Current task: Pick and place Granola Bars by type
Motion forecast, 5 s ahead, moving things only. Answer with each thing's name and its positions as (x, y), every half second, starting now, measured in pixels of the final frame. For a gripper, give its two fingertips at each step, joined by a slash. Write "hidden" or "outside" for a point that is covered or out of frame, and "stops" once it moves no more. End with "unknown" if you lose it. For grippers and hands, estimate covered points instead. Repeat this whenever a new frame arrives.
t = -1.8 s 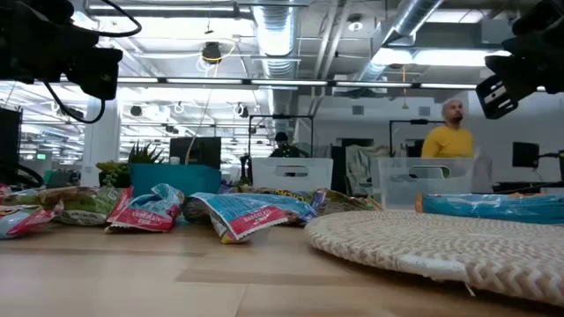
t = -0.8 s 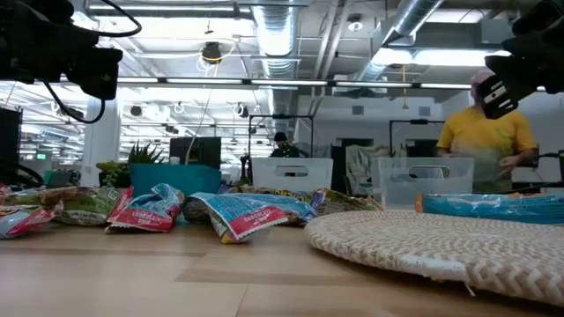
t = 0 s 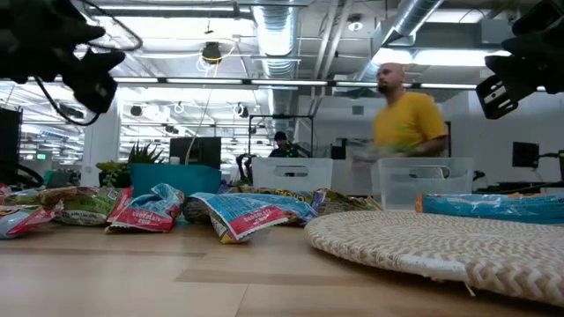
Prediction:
blue granola bar: hidden hidden hidden hidden (78, 190) (97, 162) (175, 111) (186, 119) hidden hidden hidden
crumpled chocolate chip granola bar: (147, 210) (147, 210) (147, 210) (147, 210) (152, 209) (158, 204) stops
robot's left gripper: (124, 58)/(106, 35) (144, 77)/(141, 54) (154, 74)/(154, 51) (107, 146)/(99, 138) (94, 213)/(80, 217) (119, 160)/(119, 159) (178, 110)/(178, 110) (185, 116)/(193, 115) (211, 107)/(223, 100) (271, 34)/(277, 13) (271, 20)/outside
robot's right gripper: (501, 50)/(486, 62) (501, 50)/(486, 62) (501, 50)/(486, 62) (501, 50)/(486, 62) (501, 50)/(486, 62) (501, 50)/(486, 62) (501, 51)/(486, 62) (501, 50)/(486, 62) (501, 50)/(486, 62) (483, 8)/(473, 25) outside/(463, 12)

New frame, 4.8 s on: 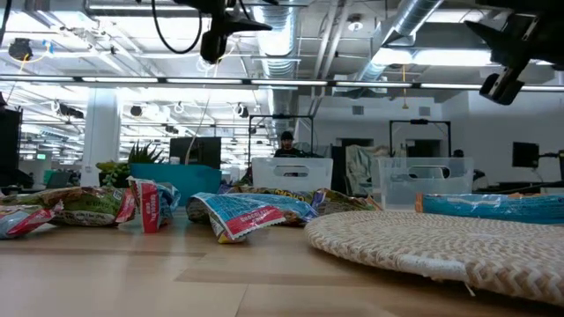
dark blue granola bar: (270, 197) (270, 197) (270, 197) (266, 198) (262, 198) (250, 173) (232, 132) (210, 107) (189, 134) hidden hidden
robot's left gripper: (272, 26)/(278, 3) (243, 46)/(247, 29) (229, 118)/(227, 110) (239, 188)/(236, 188) (246, 197)/(243, 200) (247, 210)/(246, 211) (258, 160)/(258, 160) (193, 112)/(193, 112) (176, 142)/(178, 142) (200, 126)/(202, 120) (226, 88)/(215, 78)
robot's right gripper: (474, 5)/(466, 21) (448, 20)/(445, 33) (432, 71)/(430, 78) (432, 81)/(433, 88) (426, 76)/(428, 84) (419, 71)/(422, 80) (369, 28)/(371, 41) (323, 34)/(328, 41) (319, 50)/(324, 56) (325, 36)/(328, 43) (384, 12)/(380, 25)

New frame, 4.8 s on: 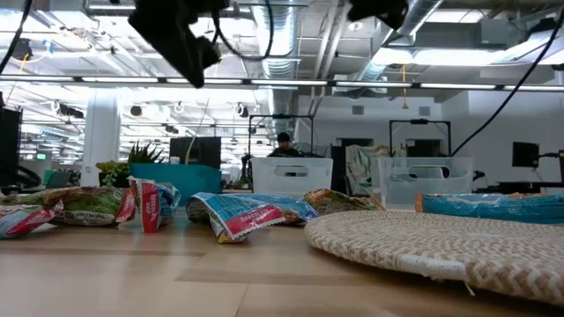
blue and brown granola bar: (263, 209) (260, 208) (256, 203) (244, 145) (216, 93) hidden hidden hidden hidden hidden hidden
robot's left gripper: (202, 84)/(191, 72) (249, 158)/(239, 153) (248, 217)/(241, 219) (271, 128)/(271, 128) (205, 95)/(206, 95) (191, 130)/(196, 129) (203, 118)/(214, 113) outside outside outside outside
robot's right gripper: (353, 7)/(351, 18) (407, 31)/(402, 44) (412, 39)/(407, 52) (384, 11)/(380, 26) (312, 20)/(315, 29) (308, 28)/(313, 35) (322, 37)/(326, 44) (469, 105)/(474, 110) outside outside outside

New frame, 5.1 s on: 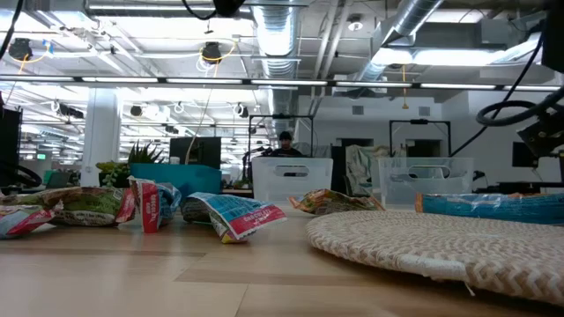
orange-trimmed granola bar: hidden (555, 184) (497, 190) (439, 197) (416, 199) stops
blue and orange granola bar: (495, 208) (495, 208) (495, 208) (495, 208) (495, 208) (495, 208) (491, 208) (426, 151) (422, 131) (425, 182) (426, 199)
robot's left gripper: outside outside outside (277, 3)/outside outside outside outside outside (273, 10)/outside (272, 13)/outside outside
robot's right gripper: outside outside (427, 113)/(427, 113) (413, 122)/(420, 124) (433, 97)/(442, 111) (496, 164)/(491, 166) (484, 222)/(479, 218) (408, 140)/(408, 141) (409, 118)/(410, 118) (415, 124)/(424, 126) (477, 117)/(502, 120)

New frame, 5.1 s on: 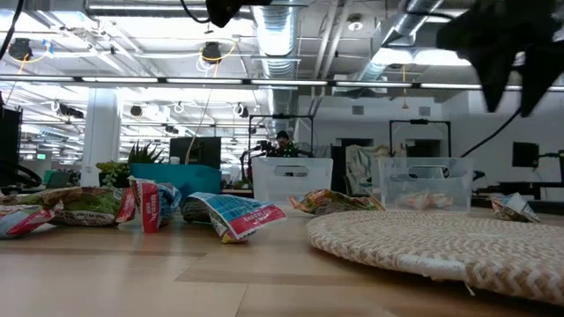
silvery granola bar: (514, 208) (513, 208) (511, 207) (498, 188) (451, 139) (430, 140) (428, 174) (426, 194) stops
green and orange granola bar: (337, 203) (337, 203) (337, 203) (337, 203) (337, 203) (337, 203) (337, 203) (337, 203) (335, 203) (320, 203) (319, 204)
robot's left gripper: outside outside (259, 5)/outside (258, 7)/outside (272, 0)/outside (269, 6)/outside (265, 11)/(268, 2) (243, 37)/(251, 27) (234, 44)/(242, 34) stops
robot's right gripper: (493, 113)/(524, 117) (501, 173)/(543, 170) (499, 222)/(539, 213) (508, 219)/(514, 218) (420, 144)/(424, 144) (422, 127)/(427, 126) (389, 128)/(405, 129) (372, 89)/(365, 102) (363, 181)/(354, 182) (337, 202)/(333, 201) (333, 199)/(333, 199)

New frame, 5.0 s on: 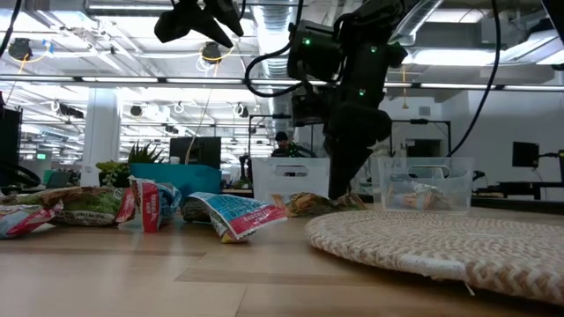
green and orange granola bar: (319, 204) (319, 204) (319, 204) (322, 204) (331, 175) (346, 101) (412, 121) (418, 195) stops
robot's left gripper: (233, 46)/(241, 36) (233, 46)/(241, 36) (233, 46)/(241, 36) (233, 45)/(240, 35) (233, 44)/(240, 35) (232, 43)/(236, 34) (235, 39)/(239, 31) (235, 38)/(237, 29) (165, 63)/(161, 51) (61, 157)/(43, 152) (38, 215)/(8, 213)
robot's right gripper: (333, 199)/(333, 199) (334, 177)/(330, 178) (332, 181)/(321, 181) (339, 217)/(328, 213) (338, 207)/(337, 207) (349, 108)/(351, 110) (414, 127)/(418, 126) (407, 132)/(419, 131) (357, 82)/(362, 96) (362, 11)/(349, 39) (363, 7)/(354, 34)

